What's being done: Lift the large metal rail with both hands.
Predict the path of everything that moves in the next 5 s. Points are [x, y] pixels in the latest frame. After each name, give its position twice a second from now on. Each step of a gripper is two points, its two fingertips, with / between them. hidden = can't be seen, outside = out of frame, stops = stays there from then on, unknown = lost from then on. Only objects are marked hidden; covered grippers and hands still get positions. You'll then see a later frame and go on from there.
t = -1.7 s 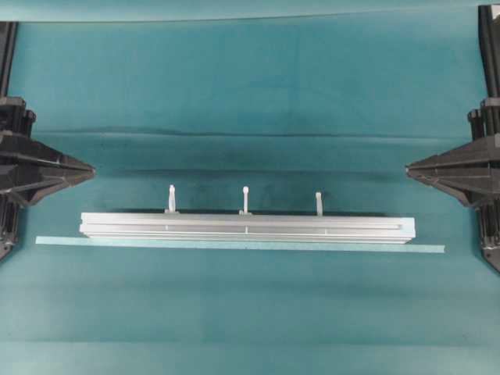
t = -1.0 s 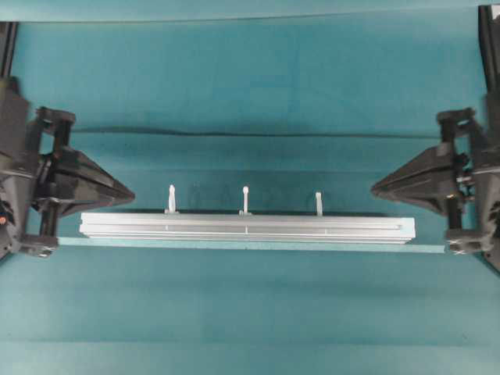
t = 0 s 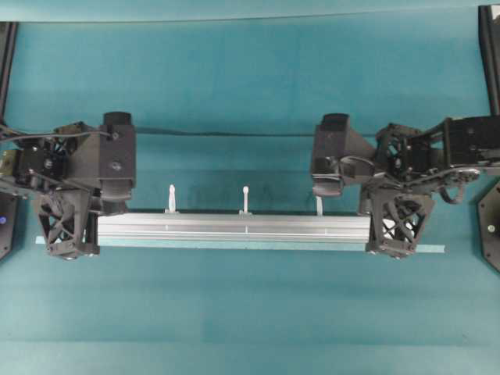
long aluminium rail: [248, 227] [248, 227] [248, 227] [248, 227] [248, 227] [248, 227] [248, 227] [248, 227] [248, 226] [251, 222] [255, 212]
left gripper: [129, 207]/[129, 211] [133, 204]/[132, 222] [137, 201]/[136, 233] [145, 201]/[143, 240] [153, 203]/[152, 245] [158, 205]/[157, 245] [157, 211]/[155, 243] [157, 217]/[155, 237] [156, 215]/[155, 236] [154, 210]/[152, 232] [146, 199]/[145, 225]
right gripper: [357, 209]/[357, 213] [354, 206]/[354, 224] [351, 203]/[351, 236] [349, 204]/[349, 244] [347, 208]/[346, 249] [342, 213]/[342, 253] [340, 216]/[339, 249] [339, 220]/[338, 241] [341, 218]/[341, 239] [348, 213]/[347, 236] [364, 201]/[363, 227]

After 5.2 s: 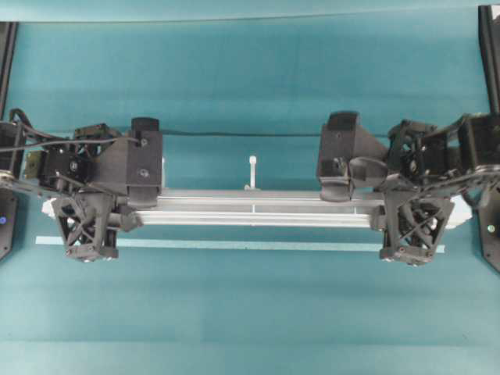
long aluminium rail: [256, 208] [259, 202] [260, 192] [255, 180] [255, 175] [250, 171] [246, 181] [244, 204] [243, 213] [246, 220] [245, 223]
left gripper: [143, 195]/[141, 222] [133, 186]/[131, 217] [117, 173]/[114, 207] [103, 157]/[99, 194] [99, 150]/[95, 189] [99, 149]/[95, 188] [111, 163]/[108, 196] [138, 188]/[136, 214] [147, 200]/[146, 223] [156, 209]/[155, 231] [157, 212]/[156, 233]
right gripper: [371, 196]/[370, 223] [389, 188]/[388, 219] [402, 180]/[401, 214] [402, 169]/[399, 207] [402, 165]/[399, 204] [402, 159]/[400, 198] [391, 169]/[388, 203] [350, 192]/[348, 220] [339, 203]/[337, 227] [335, 210]/[333, 232] [333, 213]/[331, 235]

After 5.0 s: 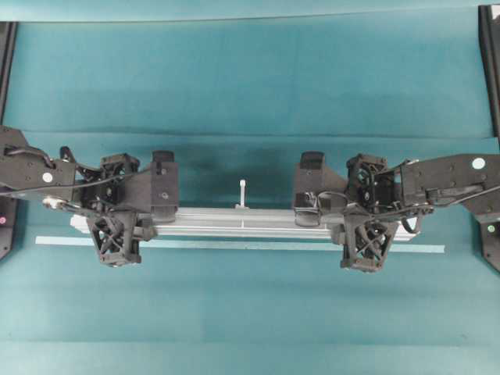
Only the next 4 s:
left gripper: [157, 212]/[155, 233] [163, 216]/[161, 236] [163, 216]/[161, 236] [163, 216]/[162, 237] [160, 213]/[159, 236] [152, 204]/[152, 235] [144, 194]/[145, 234] [130, 180]/[130, 226] [112, 164]/[110, 215]
right gripper: [333, 213]/[331, 235] [332, 218]/[330, 239] [332, 219]/[331, 239] [333, 219]/[331, 240] [333, 215]/[332, 238] [335, 204]/[334, 233] [337, 192]/[336, 229] [346, 173]/[344, 217] [360, 150]/[356, 202]

